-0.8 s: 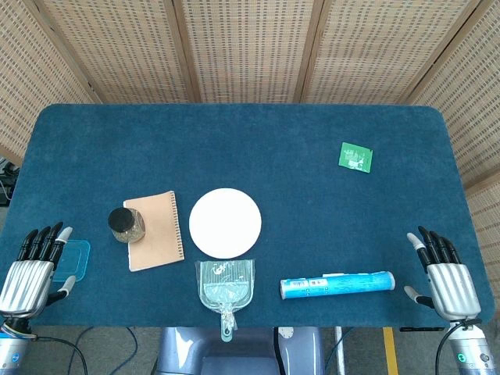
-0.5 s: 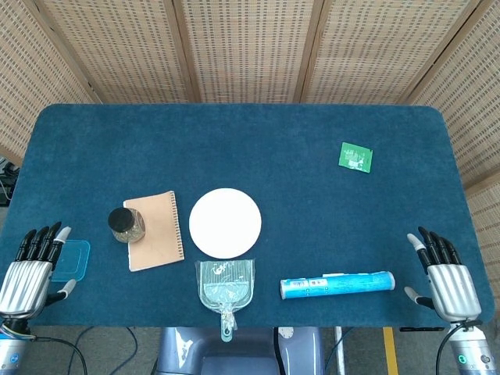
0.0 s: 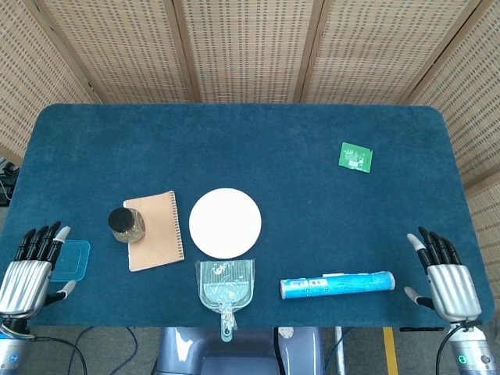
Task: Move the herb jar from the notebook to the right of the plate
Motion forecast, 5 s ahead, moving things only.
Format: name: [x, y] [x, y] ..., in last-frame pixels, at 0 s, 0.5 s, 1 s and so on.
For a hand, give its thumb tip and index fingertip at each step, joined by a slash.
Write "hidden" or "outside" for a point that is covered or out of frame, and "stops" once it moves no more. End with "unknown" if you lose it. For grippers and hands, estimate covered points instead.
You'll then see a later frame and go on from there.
glass herb jar: [127, 225] [127, 225] [127, 225] [127, 225] [127, 223] [127, 215] [138, 202] [184, 193] [238, 196] [271, 207] [282, 214]
left robot hand: [74, 282]/[68, 228] [79, 273]/[76, 218] [87, 259]/[88, 205] [103, 245]/[109, 194] [118, 239]/[124, 195] [122, 232]/[126, 195] [132, 219]/[138, 182] [177, 211]/[187, 173] [230, 211]/[245, 175] [262, 220]/[282, 187] [274, 225]/[296, 191]
right robot hand: [406, 289]/[409, 235] [407, 289]/[409, 236] [407, 289]/[409, 236] [407, 289]/[409, 235] [407, 288]/[410, 234] [408, 288]/[411, 234] [409, 286]/[413, 233] [414, 283]/[420, 230] [423, 279]/[432, 226] [431, 276]/[444, 224] [434, 275]/[448, 223]

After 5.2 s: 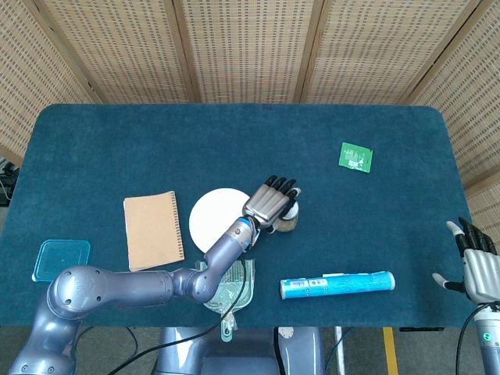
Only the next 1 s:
left robot hand: [276, 225]/[299, 190] [254, 218]/[274, 173] [176, 237]/[182, 186]
right robot hand: [434, 275]/[448, 223] [429, 278]/[440, 225] [421, 278]/[430, 226]

